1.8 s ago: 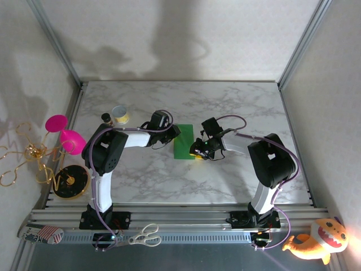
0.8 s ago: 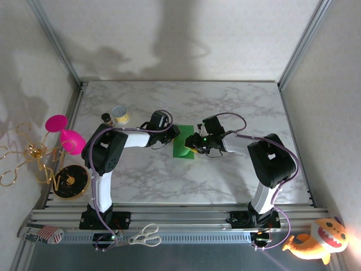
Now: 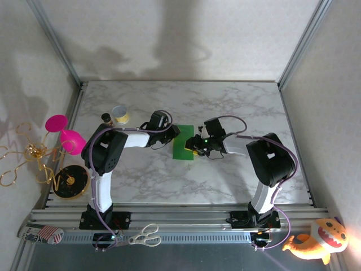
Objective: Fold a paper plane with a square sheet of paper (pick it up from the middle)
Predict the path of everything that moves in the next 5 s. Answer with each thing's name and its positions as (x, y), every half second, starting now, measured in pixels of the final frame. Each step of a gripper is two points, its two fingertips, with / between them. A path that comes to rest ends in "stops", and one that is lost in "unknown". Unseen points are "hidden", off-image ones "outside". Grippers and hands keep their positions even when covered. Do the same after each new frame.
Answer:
robot's right gripper: (185, 148)/(190, 151) (188, 151)/(190, 153) (192, 152)/(192, 152) (194, 154)/(194, 154) (189, 150)/(189, 150) (183, 146)/(183, 146) stops

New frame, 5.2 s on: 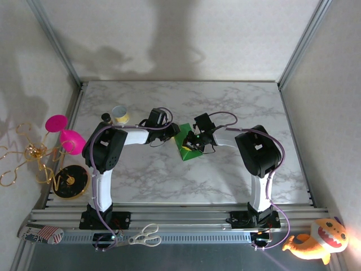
robot's left gripper: (177, 134)/(179, 132) (173, 131)/(177, 128) (172, 132)/(174, 130) (181, 141)/(181, 141) (180, 144)/(180, 144) (180, 144)/(180, 144) (181, 144)/(181, 144) (181, 143)/(181, 143) (183, 143)/(184, 142) (188, 152)/(189, 152) (186, 152)/(187, 152)

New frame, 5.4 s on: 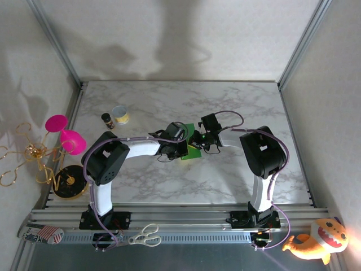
robot's left gripper: (186, 153)/(186, 153) (186, 154)/(186, 154) (181, 159)/(181, 159) (182, 151)/(182, 151) (184, 154)/(184, 154) (184, 154)/(184, 154) (183, 154)/(183, 154) (184, 153)/(184, 153) (184, 153)/(184, 153) (185, 151)/(186, 151) (188, 150)/(188, 150)
robot's right gripper: (190, 145)/(190, 145) (190, 145)/(190, 145) (190, 145)/(190, 145) (190, 145)/(190, 145) (190, 145)/(190, 145) (188, 145)/(188, 145) (187, 148)/(188, 148) (198, 138)/(198, 138) (196, 137)/(197, 137) (191, 144)/(192, 145) (191, 144)/(191, 144)

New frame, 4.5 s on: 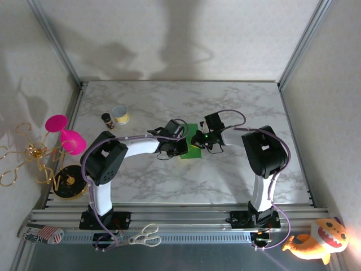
green sheet of paper: (190, 141) (190, 141) (189, 141) (189, 141) (189, 141) (189, 141) (189, 141) (189, 140) (189, 138) (188, 132) (182, 119)
robot's left gripper: (185, 151)/(186, 151) (188, 150)/(188, 150) (181, 158)/(181, 158) (180, 148)/(181, 148) (186, 138)/(186, 138) (183, 139)/(183, 139) (183, 139)/(183, 139) (183, 139)/(183, 139) (183, 139)/(183, 139) (167, 127)/(175, 120) (171, 132)/(179, 123)
robot's right gripper: (191, 144)/(192, 145) (191, 144)/(191, 144) (191, 145)/(191, 145) (190, 141)/(191, 142) (195, 135)/(199, 139) (194, 139)/(199, 143) (193, 141)/(197, 144) (190, 141)/(193, 144) (190, 142)/(191, 143) (189, 131)/(190, 132) (186, 120)/(186, 121)

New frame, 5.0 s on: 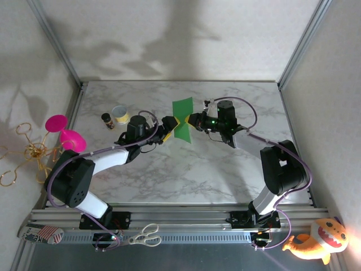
green sheet of paper: (182, 119) (181, 119) (174, 117) (168, 115) (163, 120) (160, 128) (163, 133) (162, 133) (170, 135) (179, 137) (183, 138)
robot's left gripper: (171, 132)/(179, 123) (177, 129)/(180, 123) (180, 126)/(180, 124) (175, 124)/(175, 124) (155, 120)/(155, 120) (163, 138)/(165, 138) (162, 128)/(174, 126) (135, 122)/(152, 113) (128, 122)/(145, 111) (140, 127)/(155, 118) (162, 147)/(176, 138)
robot's right gripper: (186, 120)/(186, 121) (185, 120)/(185, 120) (185, 119)/(186, 121) (195, 121)/(201, 127) (208, 117)/(218, 125) (213, 119)/(224, 127) (208, 123)/(218, 130) (161, 134)/(171, 136) (158, 139)/(167, 140) (179, 143)/(189, 143) (182, 136)/(191, 138)

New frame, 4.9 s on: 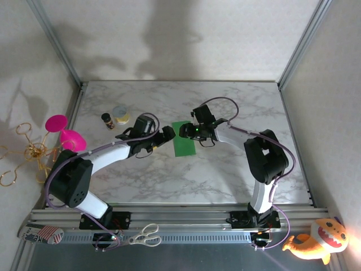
robot's left gripper: (158, 143)/(173, 134) (170, 151)/(179, 143) (174, 153)/(178, 149) (176, 152)/(180, 149) (176, 147)/(179, 145) (176, 143)/(178, 142) stops
robot's right gripper: (181, 134)/(191, 136) (184, 139)/(192, 141) (185, 139)/(192, 141) (185, 139)/(192, 141) (185, 139)/(192, 141) (185, 139)/(192, 141) (184, 136)/(196, 138) (185, 146)/(197, 138) (177, 155)/(186, 143) (178, 153)/(184, 144) (180, 150)/(184, 145)

